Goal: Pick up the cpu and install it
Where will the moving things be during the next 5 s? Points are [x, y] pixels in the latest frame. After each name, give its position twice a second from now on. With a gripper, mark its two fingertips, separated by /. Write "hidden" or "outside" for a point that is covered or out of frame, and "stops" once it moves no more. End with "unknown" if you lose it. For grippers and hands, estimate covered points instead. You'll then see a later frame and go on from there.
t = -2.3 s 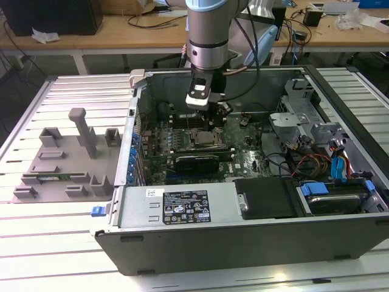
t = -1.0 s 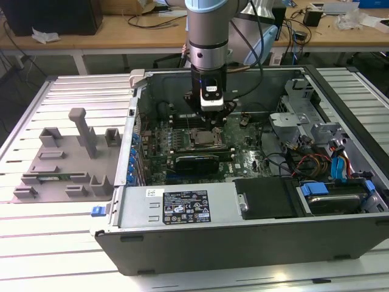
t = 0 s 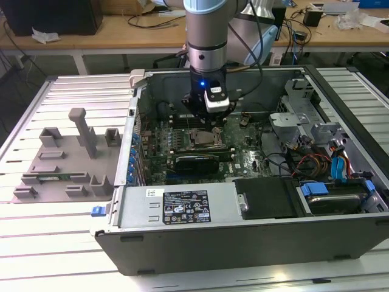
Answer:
gripper: [209, 133]/[208, 133] [208, 134]/[208, 134] [208, 134]/[208, 134] [207, 135]/[207, 135] [206, 136]/[206, 136] [202, 137]/[202, 137] [198, 138]/[197, 138] [195, 140]/[195, 140] stops

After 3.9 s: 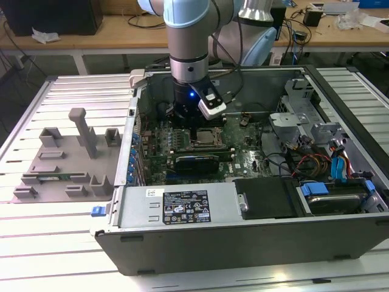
gripper: [193, 141]/[193, 141] [193, 141]/[193, 141] [195, 141]/[195, 141] [196, 141]/[196, 141] [196, 137]/[196, 137] [196, 131]/[196, 131] [196, 131]/[196, 131] [204, 130]/[204, 130] [207, 130]/[207, 130] stops

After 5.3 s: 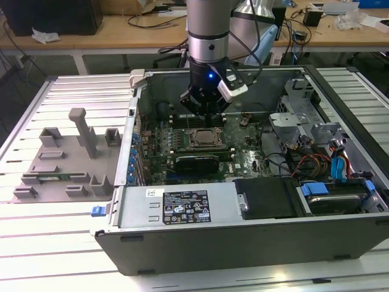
gripper: [207, 128]/[207, 128] [207, 128]/[207, 128] [207, 128]/[207, 128] [203, 128]/[203, 128] [197, 128]/[196, 128] [189, 128]/[189, 128] [182, 127]/[182, 127] [182, 124]/[181, 124] [182, 122]/[182, 122] [182, 122]/[182, 122] [182, 119]/[181, 119]

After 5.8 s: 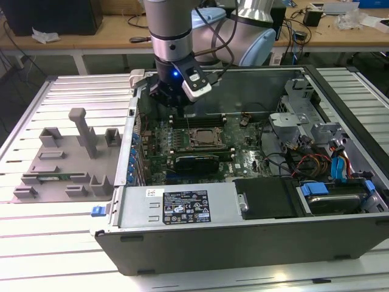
metal CPU socket lever: [188, 123] [188, 123] [188, 123] [192, 122] [200, 123] stops
gripper: [180, 118]/[179, 118] [179, 116]/[179, 116] [180, 115]/[180, 115] [185, 115]/[185, 115] [191, 115]/[191, 115] [192, 116]/[191, 116] [192, 117]/[192, 117] [192, 117]/[192, 117] [192, 118]/[192, 118] stops

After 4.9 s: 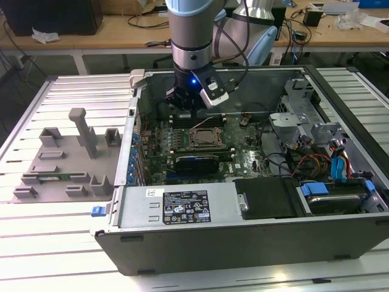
gripper: [193, 120]/[193, 120] [194, 122]/[193, 122] [195, 124]/[195, 124] [197, 125]/[196, 125] [197, 126]/[197, 126] [198, 127]/[198, 127] [199, 126]/[198, 126] [199, 125]/[199, 125] [200, 125]/[200, 125] [203, 125]/[203, 125] [204, 126]/[204, 126]

